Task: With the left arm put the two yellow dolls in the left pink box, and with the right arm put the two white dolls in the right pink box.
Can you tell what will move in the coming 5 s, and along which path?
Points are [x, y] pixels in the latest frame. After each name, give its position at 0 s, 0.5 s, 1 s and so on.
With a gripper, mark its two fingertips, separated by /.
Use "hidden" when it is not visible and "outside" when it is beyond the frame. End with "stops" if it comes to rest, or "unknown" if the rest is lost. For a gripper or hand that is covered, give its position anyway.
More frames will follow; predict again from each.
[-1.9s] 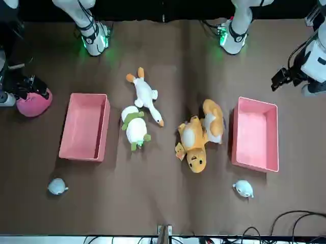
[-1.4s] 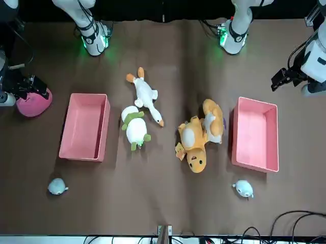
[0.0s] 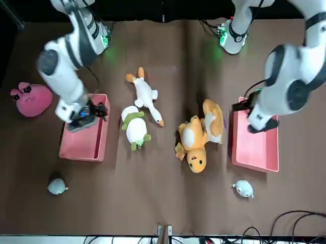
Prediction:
white and green turtle doll: [135, 127] [135, 127] [135, 127] [133, 128] [120, 128] [105, 125] [94, 117] [90, 118] [90, 120] stops
yellow and white hamster doll: [213, 121] [213, 121] [213, 121] [215, 121] [220, 116] [230, 110] [260, 110] [259, 119] [255, 122] [252, 125] [253, 126]
left gripper: [106, 120]/[92, 120] [132, 114]/[123, 121] [141, 115]/[128, 124] [138, 116]/[127, 124] [124, 114]/[113, 123] [105, 110]/[95, 121] [92, 104]/[84, 115] [89, 105]/[81, 116] [95, 99]/[85, 112] [109, 91]/[98, 105] [143, 85]/[130, 95]
right gripper: [233, 110]/[249, 114] [214, 124]/[228, 128] [207, 130]/[221, 134] [211, 129]/[221, 133] [218, 125]/[228, 129] [229, 119]/[239, 124] [261, 119]/[271, 124] [258, 129]/[268, 132] [244, 133]/[257, 137] [228, 137]/[242, 142] [205, 148]/[218, 154]

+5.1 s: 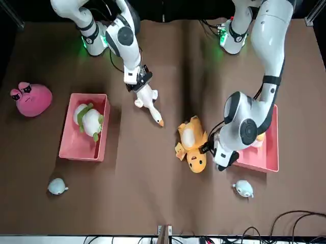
white goose doll: [145, 95] [145, 96] [143, 99] [121, 105] [95, 121] [85, 137] [85, 143] [85, 148] stops
yellow dinosaur doll: [193, 144] [193, 144] [193, 144] [193, 145] [193, 145] [199, 142] [216, 132] [244, 124] [259, 126] [256, 134] [256, 136]
left gripper: [150, 84]/[137, 94] [151, 88]/[138, 96] [148, 92]/[137, 99] [124, 97]/[114, 104] [97, 113]/[87, 121] [88, 129]/[78, 137] [89, 137]/[78, 145] [87, 138]/[74, 148] [73, 127]/[58, 133] [56, 106]/[36, 104] [39, 100]/[22, 100]
right gripper: [199, 151]/[212, 157] [195, 153]/[209, 159] [193, 156]/[206, 161] [192, 157]/[204, 161] [193, 158]/[204, 161] [200, 154]/[210, 158] [218, 144]/[227, 148] [246, 135]/[256, 139] [264, 139]/[274, 142] [258, 147]/[268, 151] [258, 147]/[268, 151]

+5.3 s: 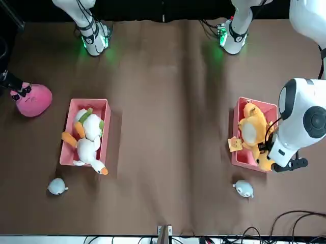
left gripper: [29, 96]/[13, 97] [29, 97]/[11, 98] [31, 98]/[11, 99] [33, 99]/[15, 99] stops
right gripper: [258, 147]/[268, 151] [258, 151]/[268, 154] [257, 152]/[268, 155] [255, 149]/[270, 153] [257, 143]/[274, 146] [266, 123]/[285, 124] [274, 108]/[294, 106] [276, 95]/[297, 92] [276, 90]/[297, 87] [275, 88]/[297, 84] [273, 83]/[295, 78]

